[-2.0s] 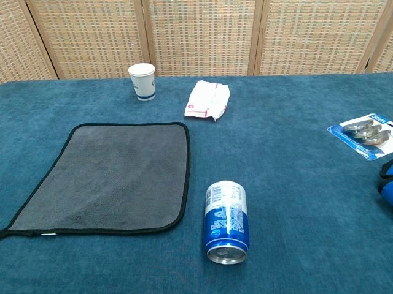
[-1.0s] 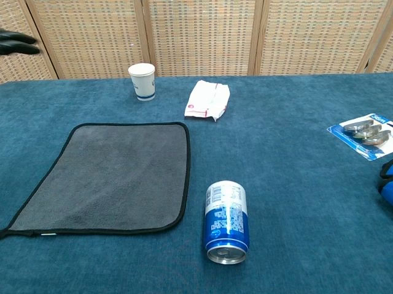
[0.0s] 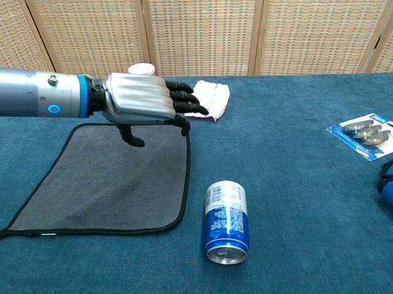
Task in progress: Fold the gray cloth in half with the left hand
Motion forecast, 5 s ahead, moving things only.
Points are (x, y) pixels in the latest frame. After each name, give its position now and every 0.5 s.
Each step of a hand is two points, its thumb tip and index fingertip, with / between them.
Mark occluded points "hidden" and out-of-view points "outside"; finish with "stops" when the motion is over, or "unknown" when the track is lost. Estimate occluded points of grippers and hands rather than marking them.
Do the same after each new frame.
gray and green cloth: (108, 179) (108, 179) (108, 179) (107, 179) (107, 179) (107, 179) (107, 179) (93, 178) (81, 177) (77, 178) (75, 177)
silver and black robot hand: (143, 145)/(184, 135) (159, 164)/(198, 157) (168, 171)/(203, 167) (164, 167)/(188, 163) (164, 166)/(184, 162) (172, 164)/(182, 162) (175, 163)/(183, 161) (138, 152)/(144, 150) (84, 156)/(96, 154) (68, 160)/(80, 158) (58, 162)/(69, 159)

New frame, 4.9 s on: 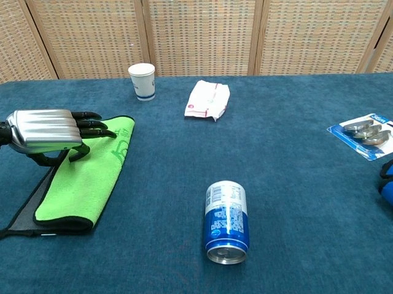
silver and black robot hand: (59, 162)/(70, 160) (53, 159)/(64, 157) (55, 161)/(67, 159) (41, 162)/(89, 130) (8, 204)/(35, 180) (4, 220)/(24, 201) (18, 223)/(36, 205) (30, 217)/(42, 206) (29, 216)/(38, 208) (24, 219)/(33, 212) (18, 225)/(65, 183)

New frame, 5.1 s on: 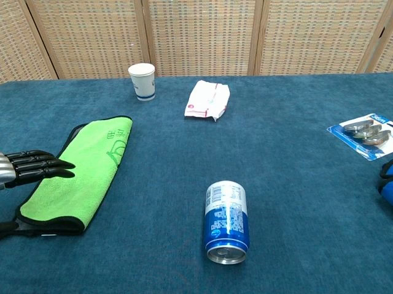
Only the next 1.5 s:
silver and black robot hand: (17, 226)/(74, 175) (4, 165)/(45, 97) (41, 199)/(82, 141) (41, 223)/(83, 173)

